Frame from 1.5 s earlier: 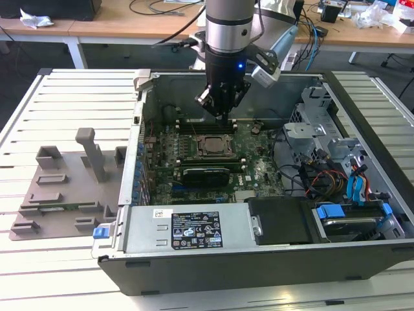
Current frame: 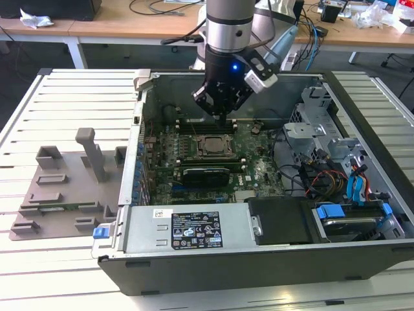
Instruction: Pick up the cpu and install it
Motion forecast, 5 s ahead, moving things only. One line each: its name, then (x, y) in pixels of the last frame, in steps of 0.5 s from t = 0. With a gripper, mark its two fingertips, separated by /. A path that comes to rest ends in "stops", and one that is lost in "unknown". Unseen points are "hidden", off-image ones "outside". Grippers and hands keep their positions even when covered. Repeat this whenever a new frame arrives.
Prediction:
gripper: (221, 127)/(220, 127) (220, 127)/(220, 127) (217, 127)/(217, 127) (216, 127)/(216, 127) (209, 127)/(209, 127) (204, 127)/(204, 127) (199, 127)/(199, 127) (195, 127)/(195, 127) (191, 127)/(190, 127) (185, 123)/(185, 123) (182, 121)/(182, 121)

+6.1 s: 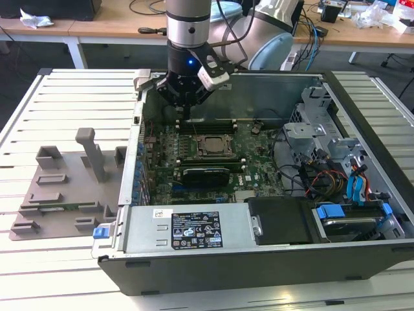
silver CPU socket locking lever: (195, 128) (196, 128) (199, 128) (206, 129) (211, 130) stops
gripper: (187, 119)/(186, 119) (191, 118)/(190, 118) (194, 118)/(194, 118) (200, 118)/(199, 118) (202, 119)/(202, 119) (202, 120)/(202, 120) (202, 121)/(202, 121) (202, 122)/(201, 122) (202, 125)/(201, 126) (203, 130)/(203, 130) (209, 132)/(209, 132)

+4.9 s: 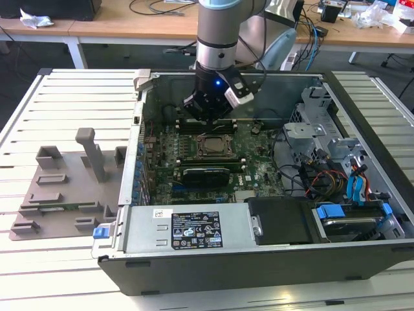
gripper: (208, 131)/(208, 131) (212, 133)/(212, 133) (216, 135)/(216, 135) (219, 136)/(219, 136) (221, 135)/(221, 135) (222, 134)/(221, 134) (222, 138)/(222, 138) (223, 137)/(223, 137) (223, 135)/(223, 135) (224, 134)/(223, 134) (224, 132)/(224, 132)

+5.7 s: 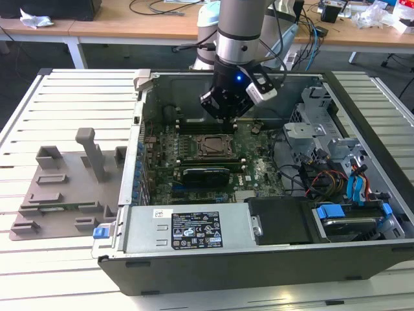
gripper: (224, 129)/(224, 129) (225, 126)/(225, 126) (225, 123)/(225, 123) (225, 123)/(225, 123) (225, 123)/(225, 123) (225, 123)/(225, 123) (226, 124)/(225, 124) (226, 129)/(226, 129) (227, 133)/(227, 133) (228, 136)/(228, 136) (229, 141)/(228, 141)

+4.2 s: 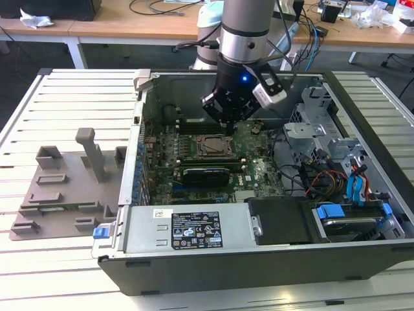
gripper: (228, 135)/(227, 135) (228, 138)/(228, 138) (228, 140)/(227, 140) (226, 140)/(226, 140) (226, 145)/(225, 145) (225, 147)/(225, 147) (220, 149)/(220, 149) (212, 152)/(212, 152) (203, 157)/(203, 157) (198, 157)/(198, 157) (195, 157)/(195, 157)

